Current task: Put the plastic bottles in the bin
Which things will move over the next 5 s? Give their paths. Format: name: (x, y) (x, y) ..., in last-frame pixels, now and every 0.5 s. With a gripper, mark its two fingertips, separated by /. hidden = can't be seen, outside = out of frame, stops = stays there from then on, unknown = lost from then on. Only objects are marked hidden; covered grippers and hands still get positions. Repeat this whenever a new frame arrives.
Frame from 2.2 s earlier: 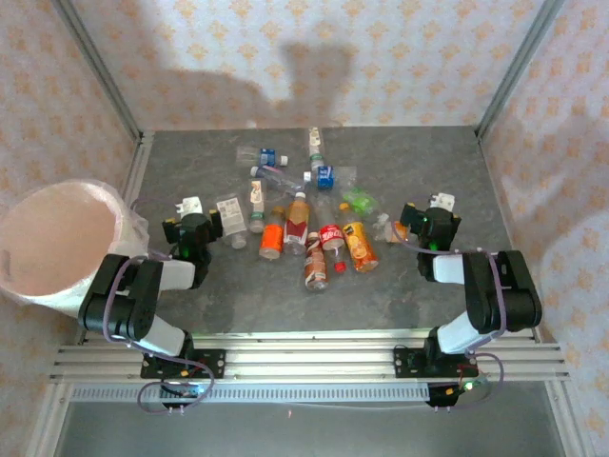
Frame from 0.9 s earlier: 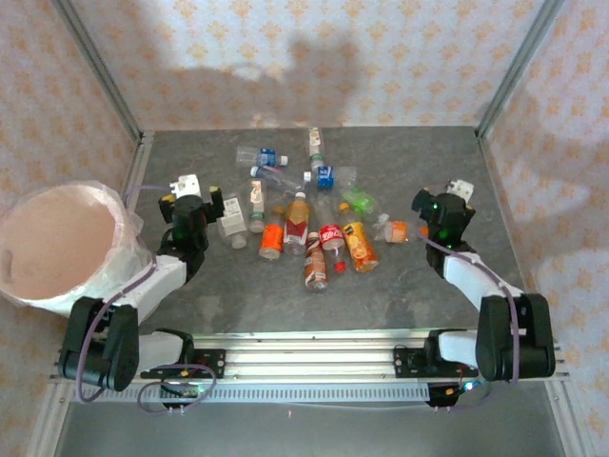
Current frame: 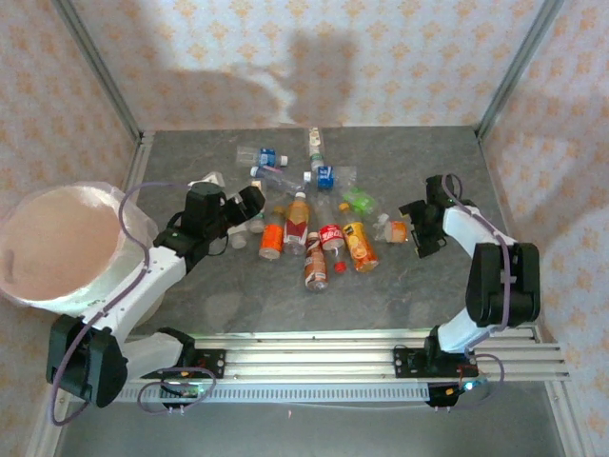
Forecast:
clear bottle with orange cap and label: (400, 231) (400, 231) (405, 229) (378, 203) (350, 195) (341, 192) (301, 174) (252, 153) (145, 141) (54, 184) hidden
robot's left gripper: (232, 210)/(258, 194) (216, 204)/(248, 191) (234, 201)/(264, 193) (287, 207)/(313, 205) (336, 200)/(358, 212) (341, 209)/(354, 217) (320, 199)/(337, 204) (247, 170)/(272, 172) (132, 154)/(165, 150) (53, 215)/(82, 198) (87, 243)/(104, 222)
robot's right gripper: (405, 218)/(417, 247) (404, 222)/(412, 247) (414, 219)/(420, 235) (383, 186)/(392, 197) (350, 178)/(360, 186) (347, 176)/(357, 185) (355, 163)/(372, 179) (375, 161)/(391, 179) (368, 161)/(386, 176) (364, 155)/(384, 171) (359, 160)/(380, 176)

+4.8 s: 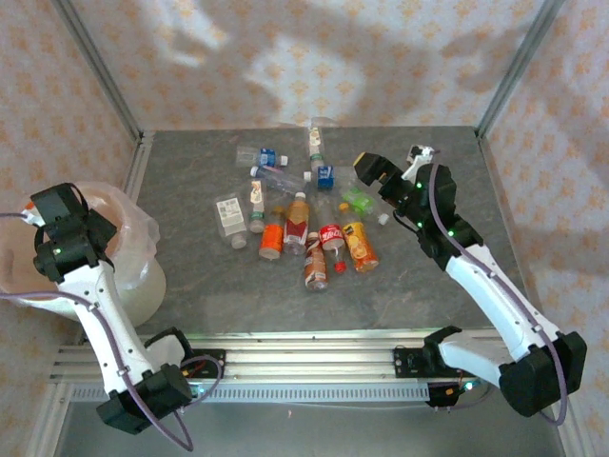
yellow-orange juice bottle: (357, 239) (357, 239) (357, 239) (357, 239) (357, 239) (357, 239) (357, 239) (357, 238) (356, 231) (351, 215) (325, 197)
white bin with plastic liner: (78, 256) (80, 250) (83, 241) (88, 239) stops
robot's left gripper: (73, 249)/(94, 228) (93, 229)/(107, 207) (98, 226)/(113, 200) (107, 223)/(128, 189) (118, 200)/(141, 169) (210, 173)/(240, 159) (236, 177)/(268, 166) (232, 177)/(266, 165) (233, 180)/(267, 168) (250, 183)/(281, 174) (291, 194)/(313, 188)
robot's right gripper: (360, 159)/(381, 174) (358, 162)/(379, 177) (356, 163)/(377, 179) (356, 166)/(379, 183) (368, 201)/(395, 215) (358, 233)/(387, 239) (352, 252)/(381, 251) (353, 259)/(381, 256) (358, 257)/(377, 254) (355, 241)/(373, 238) (325, 226)/(341, 222)

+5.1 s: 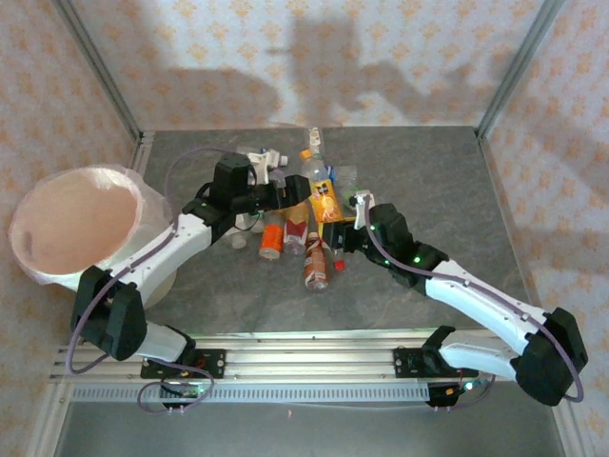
yellow-orange juice bottle: (322, 194) (307, 189) (295, 185) (282, 182) (248, 164) (178, 162) (79, 184) (55, 207) (66, 207) hidden hidden
robot's left gripper: (293, 193)/(314, 187) (304, 184)/(319, 180) (298, 182)/(311, 177) (280, 179)/(296, 176) (243, 154)/(262, 150) (140, 143)/(166, 136) (40, 196)/(66, 182) (35, 219)/(55, 204) (43, 223)/(65, 202) (56, 220)/(79, 194) (57, 216)/(80, 189)
robot's right gripper: (324, 225)/(339, 222) (308, 219)/(322, 216) (300, 221)/(327, 212) (322, 206)/(353, 205) (338, 201)/(370, 206) (342, 199)/(375, 206) stops

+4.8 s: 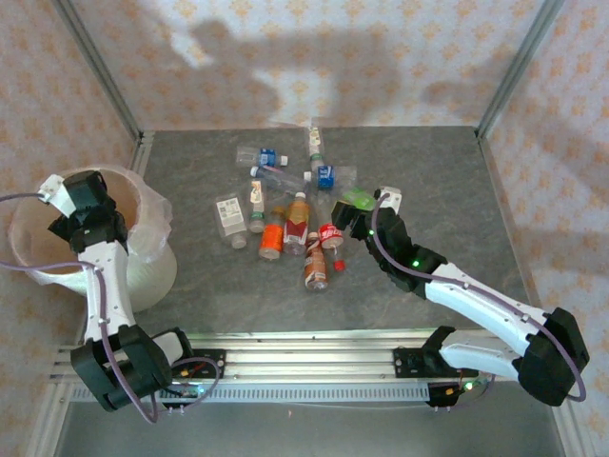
clear square bottle with white label: (231, 219) (231, 219) (231, 219) (231, 219) (231, 219) (235, 216) (237, 214) (237, 213) (224, 199) (201, 176) (179, 153)
brown coffee bottle: (315, 262) (315, 262) (315, 262) (315, 262) (315, 262) (321, 262) (332, 261) stops
robot's left gripper: (60, 222)/(83, 197) (57, 186)/(87, 150) (180, 163)/(221, 146) (210, 190)/(245, 182) (213, 212)/(246, 204) (217, 218)/(248, 210) (223, 220)/(250, 214) (223, 212)/(247, 207) (231, 214)/(248, 211) (218, 196)/(235, 193) (194, 159)/(212, 154)
robot's right gripper: (342, 203)/(375, 210) (342, 204)/(375, 209) (350, 205)/(383, 212) (359, 211)/(391, 219) (360, 212)/(393, 221) (360, 214)/(393, 222) (359, 214)/(393, 222) (356, 216)/(389, 223) (356, 216)/(389, 223) (341, 220)/(374, 219) (336, 221)/(368, 216)

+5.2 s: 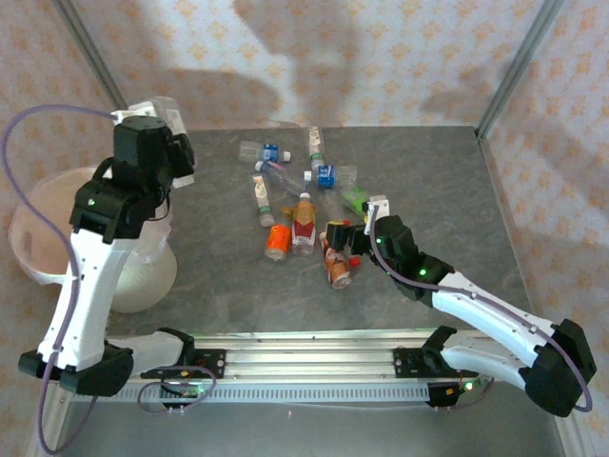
clear square bottle with white label: (171, 146) (121, 173) (70, 201) (40, 217) hidden hidden hidden hidden hidden hidden hidden
brown coffee bottle: (335, 261) (335, 261) (335, 261) (335, 261) (335, 261) (335, 261) (335, 261) (335, 261) (335, 261) (335, 257) (334, 239)
robot's left gripper: (158, 148)/(178, 142) (65, 170)/(90, 161) (31, 240)/(52, 229) (37, 247)/(61, 230) (38, 250)/(65, 224) (87, 220)/(111, 190) (185, 171)/(214, 151) (225, 169)/(256, 154) (221, 169)/(253, 154) (224, 171)/(256, 156) (230, 173)/(261, 159)
robot's right gripper: (332, 223)/(365, 218) (322, 221)/(354, 214) (313, 215)/(344, 208) (309, 216)/(339, 209) (309, 217)/(339, 209) (324, 223)/(356, 221) (340, 256)/(369, 252) (330, 278)/(357, 270) (327, 280)/(351, 273) (332, 276)/(351, 272) (333, 263)/(350, 258)

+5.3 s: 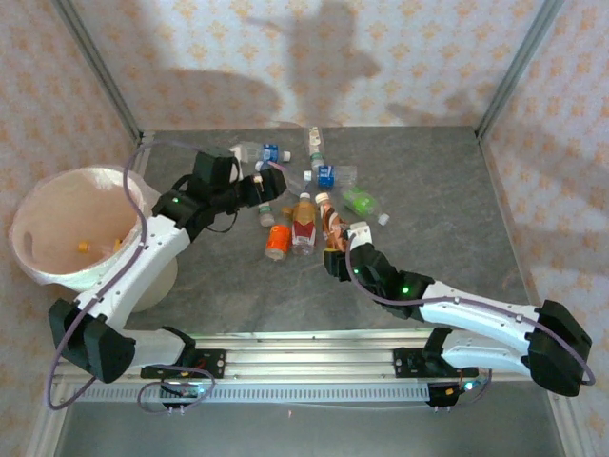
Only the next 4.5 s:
brown coffee bottle: (333, 228) (317, 206) (307, 206) (306, 207) (305, 271) (355, 343) (371, 351) (373, 354) (358, 320) (336, 263)
robot's left gripper: (252, 192)/(282, 181) (283, 200)/(307, 192) (305, 195)/(324, 187) (309, 194)/(322, 188) (300, 188)/(313, 182) (271, 193)/(295, 184) (249, 212)/(281, 201) (245, 221)/(278, 210) (246, 221)/(278, 211) (275, 225)/(301, 221)
robot's right gripper: (330, 249)/(347, 245) (312, 229)/(329, 224) (301, 229)/(318, 222) (298, 229)/(321, 221) (294, 232)/(325, 218) (304, 254)/(334, 238) (361, 271)/(396, 277) (373, 324)/(404, 334) (365, 311)/(376, 315) (341, 231)/(350, 235)

